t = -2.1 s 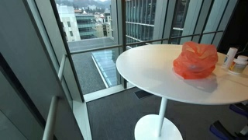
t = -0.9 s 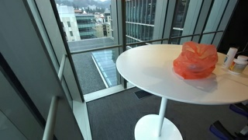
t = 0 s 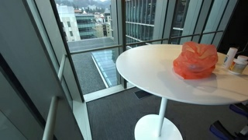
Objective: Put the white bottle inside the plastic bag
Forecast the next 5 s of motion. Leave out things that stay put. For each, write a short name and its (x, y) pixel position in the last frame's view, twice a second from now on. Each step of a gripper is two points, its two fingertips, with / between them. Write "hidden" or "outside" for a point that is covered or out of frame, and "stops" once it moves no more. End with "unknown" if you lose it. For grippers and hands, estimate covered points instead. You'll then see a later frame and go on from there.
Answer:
white pill bottle with yellow label: (239, 65) (239, 65) (239, 65) (239, 65) (239, 65) (239, 65) (238, 65) (236, 62) (234, 54) (233, 40) (226, 31)
gripper: outside outside outside/(246, 40) outside/(239, 49) outside/(238, 53) outside/(234, 56) (246, 59)/(233, 60) (241, 59)/(233, 59) (242, 50)/(234, 50) (241, 34)/(232, 35) (234, 24)/(226, 25)

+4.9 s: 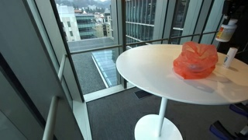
white pill bottle with yellow label: (226, 31) (226, 33) (217, 35) (209, 41) (202, 51) (198, 58) (196, 59) (195, 60) (194, 60) (193, 61) (192, 65)
gripper: (234, 24)/(226, 25) (234, 26)/(226, 26) (225, 27)/(218, 28) (213, 34)/(206, 34) (206, 45)/(200, 46) (201, 53)/(195, 53) (199, 53)/(193, 54) (199, 53)/(193, 54) (197, 53)/(191, 53) (196, 56)/(190, 56) (196, 59)/(190, 60)

